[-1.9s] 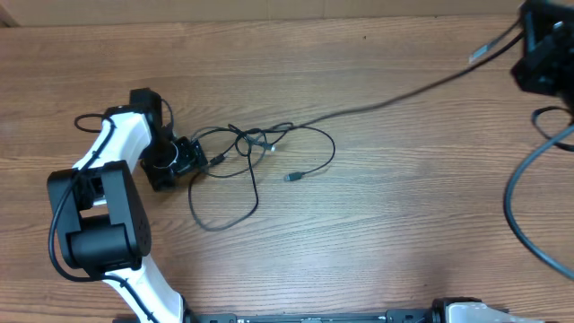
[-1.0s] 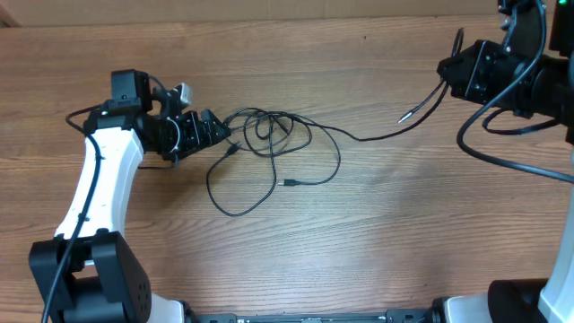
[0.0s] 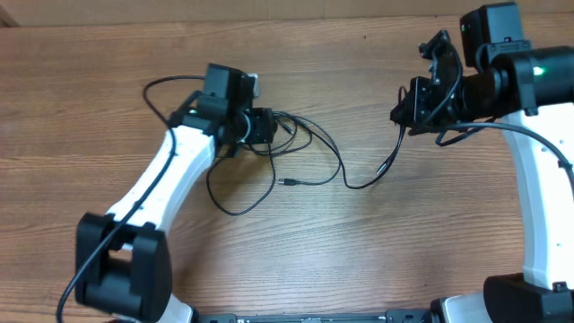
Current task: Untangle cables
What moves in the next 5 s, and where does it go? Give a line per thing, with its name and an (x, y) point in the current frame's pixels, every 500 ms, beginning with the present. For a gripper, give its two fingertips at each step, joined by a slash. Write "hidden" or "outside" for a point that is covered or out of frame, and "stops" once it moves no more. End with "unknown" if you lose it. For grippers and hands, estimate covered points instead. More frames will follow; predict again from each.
long smooth black cable: (323, 144) (323, 144) (319, 148) (316, 156) (316, 160) (316, 163) (323, 172) (320, 175) (319, 176) stops
kinked black USB cable: (249, 169) (249, 169) (249, 169) (251, 169) (249, 168) (250, 166) (249, 157) (266, 120) (257, 128) (242, 144) (246, 139)
thin black USB cable: (291, 144) (291, 144) (291, 144) (293, 144) (292, 144) (292, 144) (291, 142) (282, 145) (277, 147) stops
robot's left gripper: (254, 128)/(275, 127) (259, 137)/(277, 135) (263, 135)/(277, 134) (273, 142)/(288, 142) (274, 141)/(275, 141) (274, 141)/(275, 141) (268, 118)/(268, 118) (251, 83)/(251, 83) (230, 127)/(230, 127) (203, 142)/(204, 142) (220, 126)/(220, 126)
robot's right gripper: (395, 118)/(395, 118) (394, 117)/(394, 117) (382, 128)/(382, 128) (370, 141)/(370, 141) (364, 152)/(364, 152) (358, 160)/(363, 162) (354, 156)/(378, 163) (343, 129)/(368, 138) (303, 153)/(322, 155) (280, 155)/(304, 154) (246, 194)/(272, 180)

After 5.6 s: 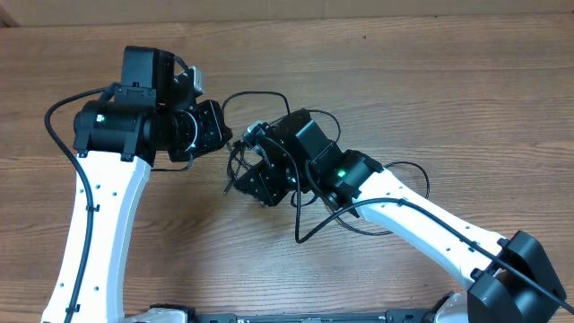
long smooth black cable: (325, 182) (326, 182) (326, 182) (326, 182) (335, 199) (366, 207) (372, 207) (369, 210) (335, 202) (319, 199) (308, 199)
kinked black USB cable: (251, 135) (256, 123) (260, 112) (283, 94) (307, 90) (359, 93) (364, 105) (352, 111) (346, 91) (380, 78) (423, 68)
thin black USB cable: (275, 150) (275, 152) (275, 154) (276, 151) (283, 168) (324, 181) (330, 188) (323, 203) (271, 196) (250, 194) (240, 195)
robot's left gripper: (230, 134)/(230, 134) (195, 135)/(214, 127) (212, 145)/(236, 135) (232, 152)/(254, 145) (241, 168)/(243, 167) (236, 168)/(238, 168) (278, 138)/(300, 132) (319, 146)/(319, 146) (220, 174)/(220, 174) (161, 173)/(161, 173) (173, 163)/(173, 163)
robot's right gripper: (241, 184)/(244, 181) (241, 153)/(241, 153) (248, 75)/(248, 75) (297, 24)/(297, 24) outside outside (424, 10)/(424, 10) (407, 31)/(407, 31) outside outside outside

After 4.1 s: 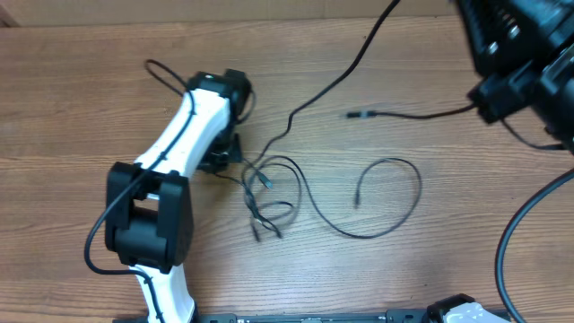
long smooth black cable: (327, 199) (317, 199) (306, 199) (298, 199) (298, 199) (298, 199) (298, 199) (298, 198) (301, 195) stops
kinked black USB cable: (345, 85) (389, 76) (432, 66) (474, 61) (490, 80) (475, 112) (474, 136) (478, 144) stops
thin black USB cable: (258, 193) (248, 194) (238, 195) (230, 196) (230, 196) (230, 196) (230, 196) (233, 194) (243, 187) stops
robot's left gripper: (206, 172)/(206, 172) (153, 175)/(153, 175) (185, 159)/(185, 159) (215, 157)/(216, 157) (216, 157)/(216, 157) (216, 157)/(216, 157) (217, 157)/(218, 157) (223, 154)/(224, 154) (253, 136)/(253, 136) (247, 141)/(247, 141) (243, 142)/(243, 142)
robot's right gripper: outside outside outside outside (547, 20)/(547, 20) (507, 81)/(507, 81) (477, 92)/(512, 115) (458, 94)/(488, 116) (380, 106)/(406, 119) (301, 154)/(327, 152) (256, 185)/(277, 177)

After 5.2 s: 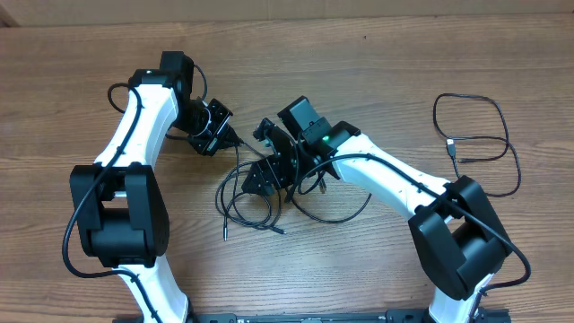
long smooth black cable: (302, 193) (303, 193) (304, 193) (303, 191) (308, 186) (318, 181) (319, 182) (313, 187) (309, 190) stops
thin black USB cable: (245, 188) (246, 189) (248, 190) (252, 187) (259, 179) (267, 167) (269, 165) (264, 174) (260, 179) stops
robot's left gripper: (242, 143)/(242, 143) (242, 148)/(242, 147) (242, 149)/(242, 149) (214, 169)/(235, 156) (211, 169)/(247, 155) (210, 153)/(242, 132) (219, 156)/(242, 134) (243, 157)/(264, 140) (244, 157)/(261, 138) (251, 153)/(265, 130) (246, 155)/(261, 132)
robot's right gripper: (248, 188)/(267, 179) (240, 190)/(254, 183) (241, 195)/(241, 195) (245, 181)/(245, 181) (249, 167)/(249, 167) (287, 150)/(287, 150) (300, 133)/(300, 133) (303, 133)/(303, 133) (280, 156)/(298, 157) (246, 177)/(263, 174) (241, 174)/(257, 171)

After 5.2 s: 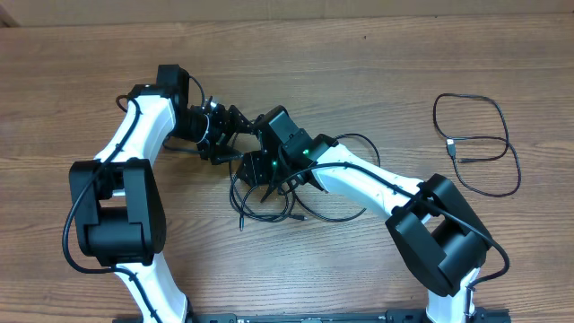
long smooth black cable: (309, 190) (309, 190) (309, 190) (306, 180) (303, 181) (303, 181) (303, 181) (301, 181) (295, 184) stops
thin black USB cable: (258, 179) (260, 179) (260, 179) (257, 167) (261, 163) (261, 163) (261, 163) (262, 162) (266, 158) (285, 151) (328, 139)
robot's left gripper: (243, 154)/(259, 131) (197, 163)/(211, 137) (193, 172)/(210, 149) (201, 194)/(220, 172) (215, 191)/(230, 167) (219, 177)/(230, 153) (229, 173)/(238, 150) (242, 162)/(242, 162) (220, 180)/(220, 179) (210, 182)/(210, 182) (207, 182)/(207, 182)
robot's right gripper: (242, 175)/(258, 173) (228, 186)/(239, 182) (239, 188)/(239, 188) (241, 157)/(241, 157) (248, 154)/(248, 154) (246, 155)/(246, 155) (246, 155)/(246, 155) (246, 155)/(246, 155) (240, 140)/(240, 140) (294, 97)/(294, 97) (331, 86)/(331, 86)

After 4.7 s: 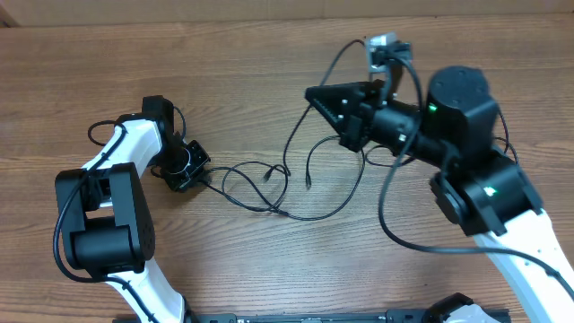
thin black USB cable: (291, 148) (346, 135) (400, 122) (517, 117) (517, 117) (465, 148) (457, 145) (456, 135) stops
robot's left gripper: (208, 182)/(208, 182) (206, 182)/(206, 182) (205, 182)/(205, 182) (203, 182)/(203, 182) (202, 182)/(203, 182) (202, 182)/(203, 182) (202, 182)/(203, 181) (202, 181)/(205, 179) (213, 179)/(241, 163) (216, 149)/(247, 131) (193, 142)/(218, 118)
robot's right gripper: (313, 93)/(313, 93) (348, 67)/(348, 67) (502, 57)/(502, 57) outside (555, 40)/(555, 40) (488, 94)/(488, 94) (468, 93)/(482, 125) (425, 116)/(451, 144) (350, 138)/(384, 151) (278, 162)/(311, 151) (246, 180)/(272, 154)

